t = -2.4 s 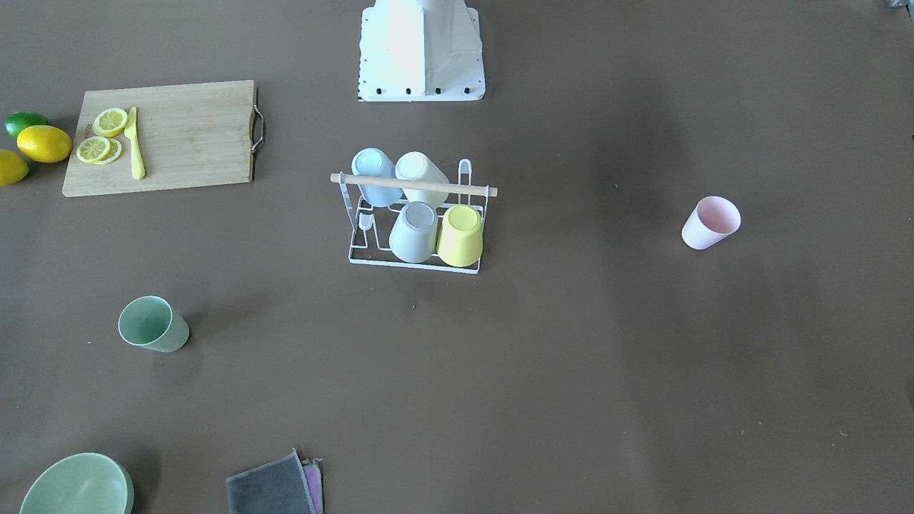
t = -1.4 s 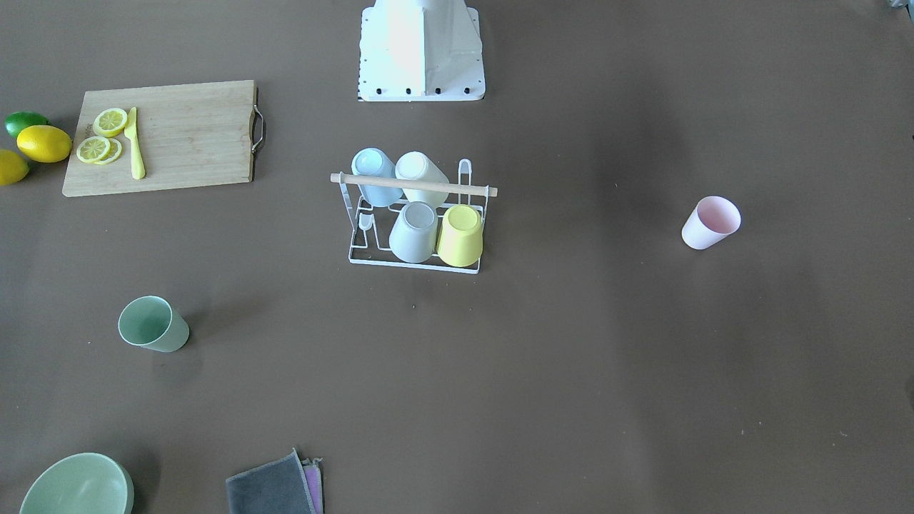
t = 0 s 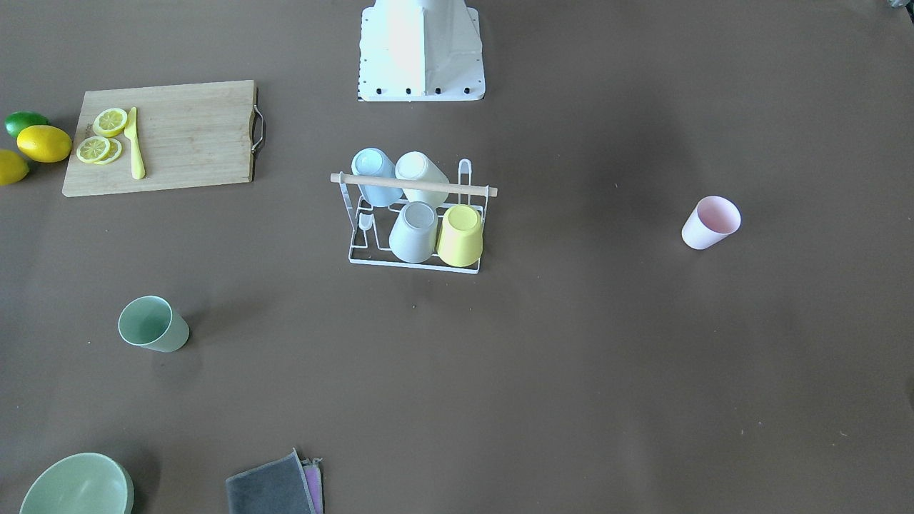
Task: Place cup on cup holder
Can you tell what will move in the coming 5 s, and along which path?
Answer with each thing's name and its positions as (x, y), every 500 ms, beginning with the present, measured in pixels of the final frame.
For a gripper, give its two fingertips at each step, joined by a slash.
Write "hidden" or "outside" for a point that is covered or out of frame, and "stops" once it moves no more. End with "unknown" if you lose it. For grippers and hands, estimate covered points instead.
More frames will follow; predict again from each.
robot's left gripper: outside outside outside outside outside outside/(907, 192) outside/(853, 203) (865, 220)/(806, 210) (794, 232)/(740, 217) (782, 241)/(728, 225) (778, 250)/(723, 235)
robot's right gripper: outside outside outside outside (25, 225)/outside (97, 272)/(27, 280) (126, 325)/(54, 345) (171, 339)/(105, 365) (194, 347)/(135, 380) (197, 335)/(145, 370) (198, 326)/(149, 361)

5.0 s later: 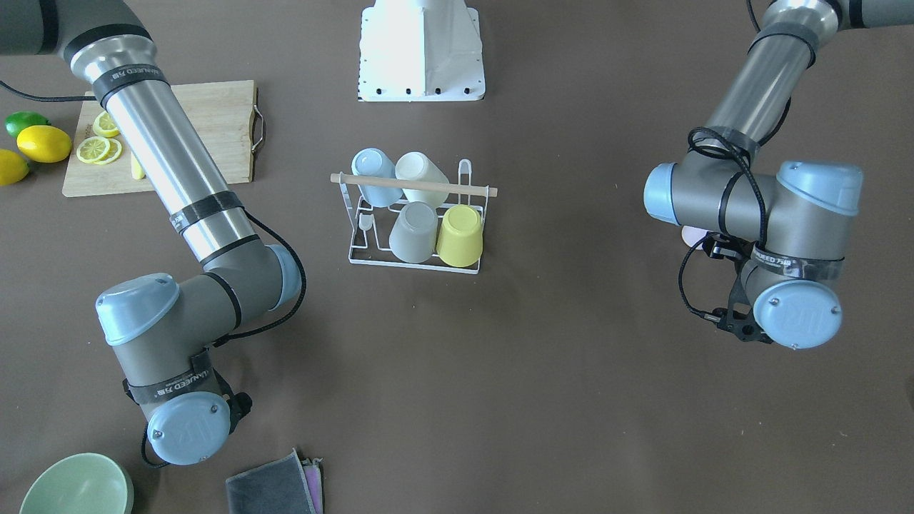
green cup: hidden hidden (153, 324) (158, 332) (164, 341) (170, 351) (193, 368) (217, 380) (243, 381) (288, 332) (334, 278)
pink cup: (711, 223) hidden hidden hidden hidden (711, 224) (716, 226) (713, 240) (693, 283) (647, 228) (599, 164)
robot's left gripper: (777, 250)/(722, 235) (736, 248)/(685, 231) (727, 250)/(678, 230) (729, 247)/(683, 225) (726, 239)/(682, 216) (734, 237)/(691, 213) (732, 234)/(695, 212) (739, 246)/(703, 228) (715, 288)/(681, 266) (664, 266)/(634, 239) (609, 185)/(582, 156)
robot's right gripper: (198, 326)/(149, 361) (194, 316)/(146, 351) (189, 308)/(142, 343) (178, 312)/(143, 337) (178, 336)/(141, 366) (201, 350)/(162, 383) (214, 356)/(174, 389) (249, 382)/(209, 417) (282, 376)/(243, 412) (312, 326)/(277, 366) (365, 274)/(337, 317)

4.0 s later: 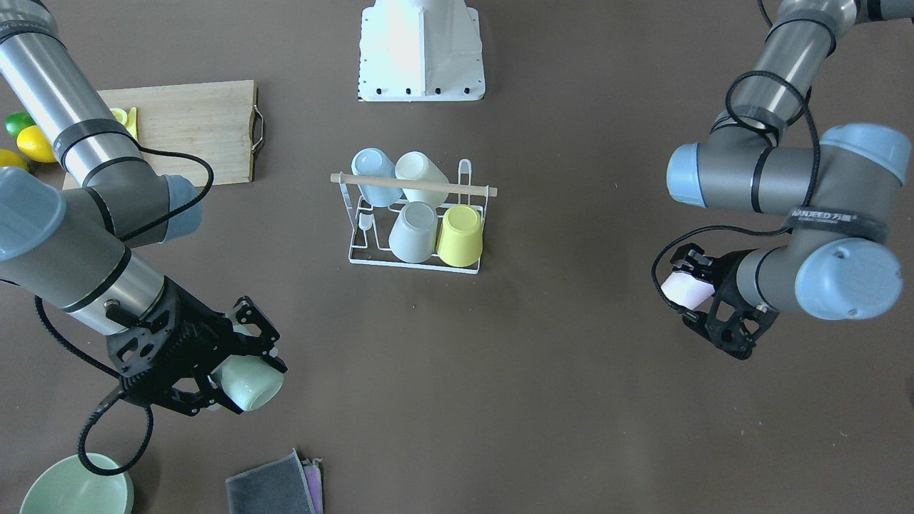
green cup: (246, 381) (292, 327) (338, 273) (364, 240) (370, 228) (375, 216) (373, 216) (368, 221) stops
pink cup: (691, 287) (643, 223) (594, 158) (555, 129) (526, 136) (496, 142) (480, 146) (470, 148) (463, 151) (466, 156) (466, 165)
robot's left gripper: (712, 289)/(678, 266) (659, 261)/(629, 233) (604, 179)/(578, 149) (558, 118)/(530, 87) (532, 116)/(498, 89) (513, 152)/(477, 126) (489, 170)/(454, 144) (481, 168)/(446, 142) (481, 167)/(447, 141) (482, 172)/(450, 147) (492, 176)/(449, 142)
robot's right gripper: (283, 372)/(243, 408) (318, 322)/(284, 362) (368, 268)/(342, 312) (404, 208)/(387, 252) (410, 201)/(395, 243) (406, 202)/(393, 243) (396, 198)/(383, 240) (394, 198)/(375, 250) (383, 206)/(357, 266) (329, 254)/(289, 319) (296, 290)/(243, 351)

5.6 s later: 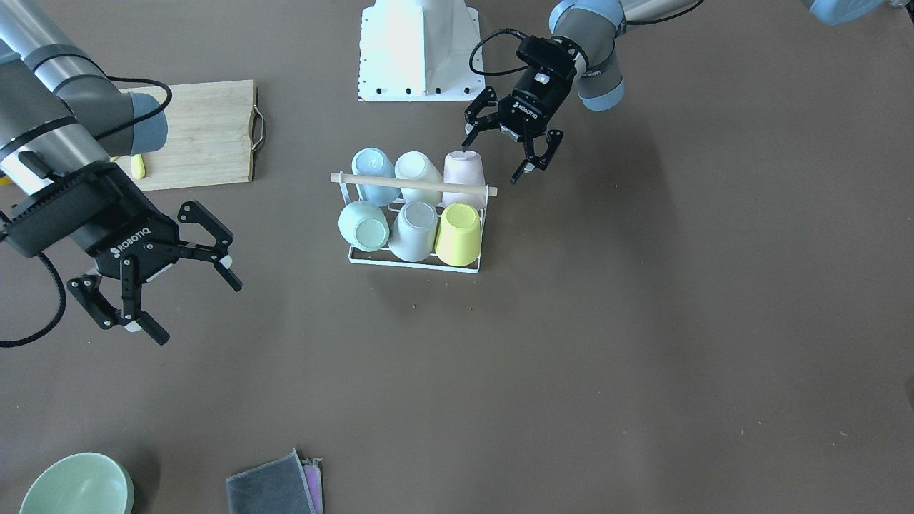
robot's left gripper: (512, 182)/(466, 152) (571, 177)/(525, 153) (677, 202)/(626, 187) (821, 211)/(766, 217) (847, 211)/(800, 225) (893, 211)/(847, 227) outside/(885, 227) outside outside stops
robot's right gripper: (238, 293)/(169, 342) (153, 291)/(74, 315) (46, 280)/outside (18, 251)/outside outside outside outside outside stops

